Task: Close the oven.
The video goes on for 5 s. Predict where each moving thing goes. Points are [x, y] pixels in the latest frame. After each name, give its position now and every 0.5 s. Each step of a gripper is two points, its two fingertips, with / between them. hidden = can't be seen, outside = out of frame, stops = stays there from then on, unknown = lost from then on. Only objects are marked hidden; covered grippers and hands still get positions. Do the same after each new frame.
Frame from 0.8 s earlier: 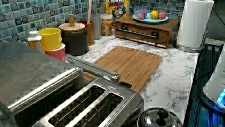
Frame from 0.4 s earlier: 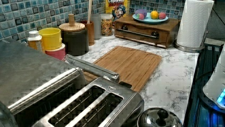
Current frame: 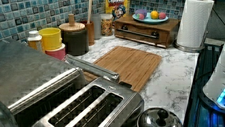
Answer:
toaster oven door: [88, 69] [88, 69] [88, 69] [88, 69] [88, 69] [88, 69] [88, 69] [88, 69] [88, 69] [85, 66] [79, 62]
black robot gripper: outside outside [102, 36]/[103, 35] [98, 50]/[99, 49] [97, 67]/[98, 66] [96, 67]/[98, 66] [94, 67]/[95, 66] [92, 67]/[93, 66] [91, 66]/[93, 65] [87, 59]/[89, 58] [80, 51]/[81, 50]

